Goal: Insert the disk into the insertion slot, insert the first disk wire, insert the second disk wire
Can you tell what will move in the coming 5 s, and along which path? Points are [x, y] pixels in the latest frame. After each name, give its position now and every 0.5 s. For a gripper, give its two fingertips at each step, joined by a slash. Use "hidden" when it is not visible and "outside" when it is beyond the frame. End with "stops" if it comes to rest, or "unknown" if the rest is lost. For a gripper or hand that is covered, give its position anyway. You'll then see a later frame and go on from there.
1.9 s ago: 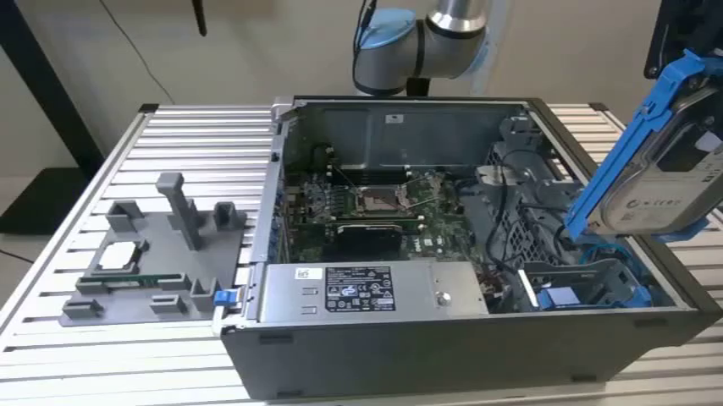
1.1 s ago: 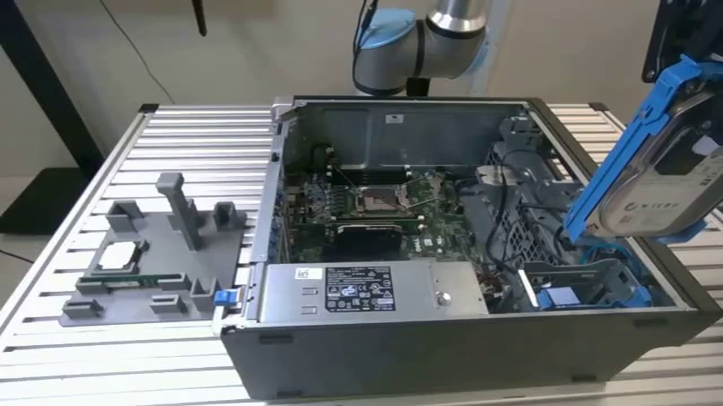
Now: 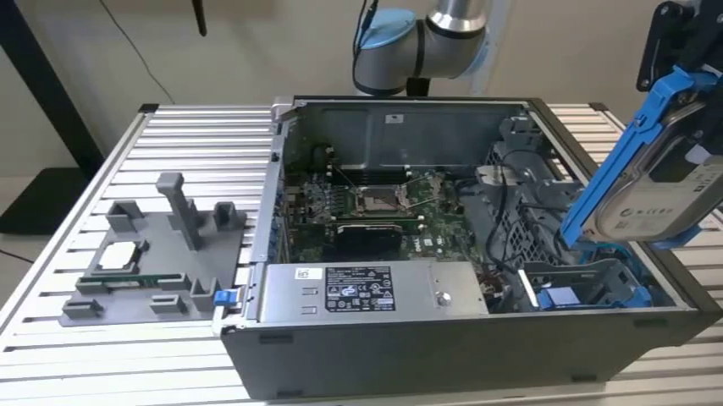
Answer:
hard disk in blue caddy: [667, 168] [665, 170] [663, 173] [661, 175] [659, 177] [657, 180] [655, 182] [653, 185] [649, 188] [646, 191] [642, 194]
gripper: [652, 167]/[652, 167] [649, 171]/[649, 171] [647, 173]/[647, 173] [646, 176]/[646, 176] [643, 179]/[643, 179] [641, 181]/[641, 181] [638, 184]/[638, 184] [637, 186]/[637, 186] [634, 189]/[634, 189] [629, 191]/[629, 191] [625, 194]/[625, 194]

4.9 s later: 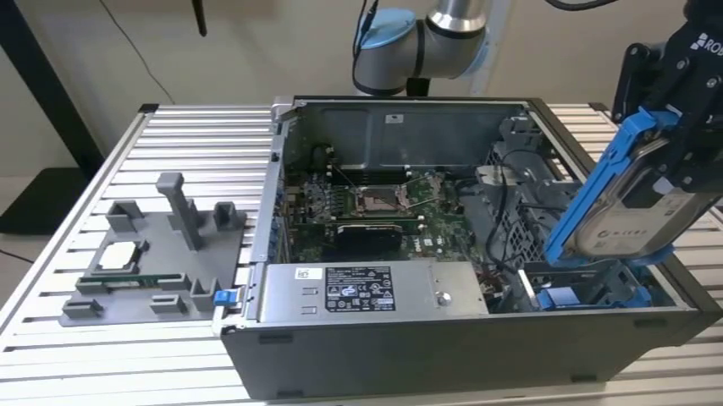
hard disk in blue caddy: [643, 193] [639, 196] [636, 199] [632, 202] [628, 206] [624, 209] [621, 213] [617, 216] [615, 219] [612, 222] [610, 224]
gripper: [626, 193]/[626, 193] [624, 196]/[624, 196] [621, 199]/[621, 199] [617, 203]/[617, 203] [613, 206]/[613, 206] [609, 210]/[609, 210] [605, 212]/[605, 212] [602, 216]/[602, 216] [599, 220]/[599, 220] stops

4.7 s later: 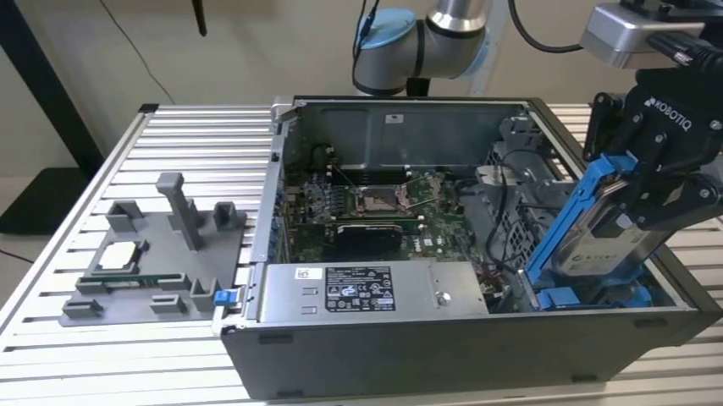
hard disk in blue caddy: [611, 223] [610, 225] [609, 226] [606, 230] [603, 234] [598, 239] [591, 252] [584, 264] [578, 276] [571, 289] [571, 289]
gripper: [597, 223]/[597, 223] [595, 225]/[595, 225] [594, 225]/[594, 225] [591, 229]/[591, 229] [587, 233]/[587, 233] [584, 236]/[584, 236] [582, 239]/[582, 239] [582, 239]/[582, 239] [567, 199]/[615, 267] [569, 196]/[616, 264] [569, 193]/[616, 261]

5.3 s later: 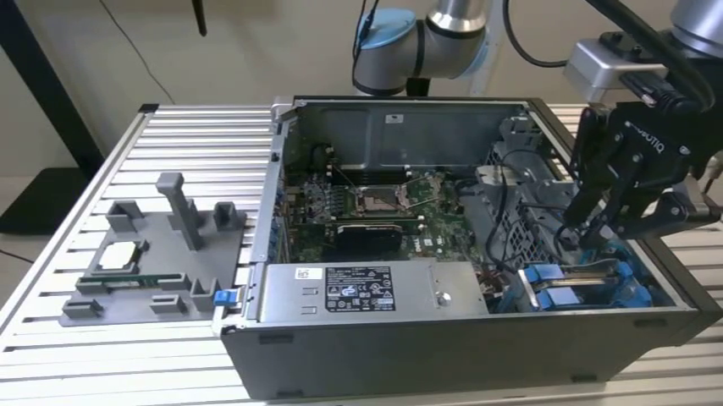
gripper: [568, 190]/[613, 258] [567, 183]/[610, 251] [570, 180]/[612, 248] [565, 177]/[605, 243] [565, 177]/[605, 242] [565, 177]/[605, 242] [563, 176]/[603, 241] [569, 190]/[594, 231] [577, 214]/[577, 214] [577, 215]/[577, 215] [583, 219]/[583, 219]

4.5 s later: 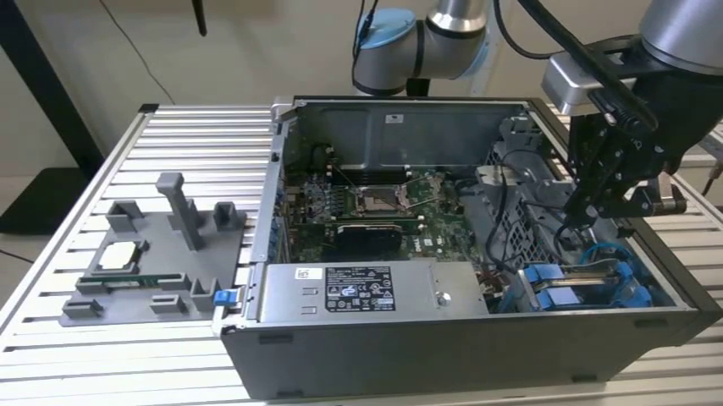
black disk wire: [552, 214] [555, 215] [558, 216] [560, 218] [560, 218] [561, 218] [562, 218] [564, 219] [565, 220] stops
gripper: [577, 215]/[577, 215] [583, 219]/[583, 219] [590, 223]/[590, 223] [594, 226]/[594, 226] [594, 226]/[594, 226] [594, 226]/[594, 226] [597, 227]/[597, 227] [602, 230]/[602, 230] [606, 236]/[606, 236] [605, 239]/[605, 239] [605, 242]/[605, 242]

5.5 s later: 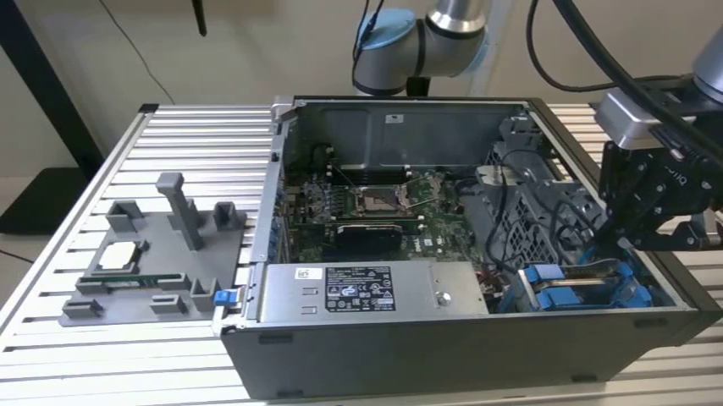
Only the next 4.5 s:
gripper: [605, 245]/[605, 245] [605, 248]/[605, 248] [605, 252]/[605, 252] [604, 254]/[604, 254] [603, 256]/[603, 256] [602, 257]/[602, 257] [602, 258]/[602, 258] stops

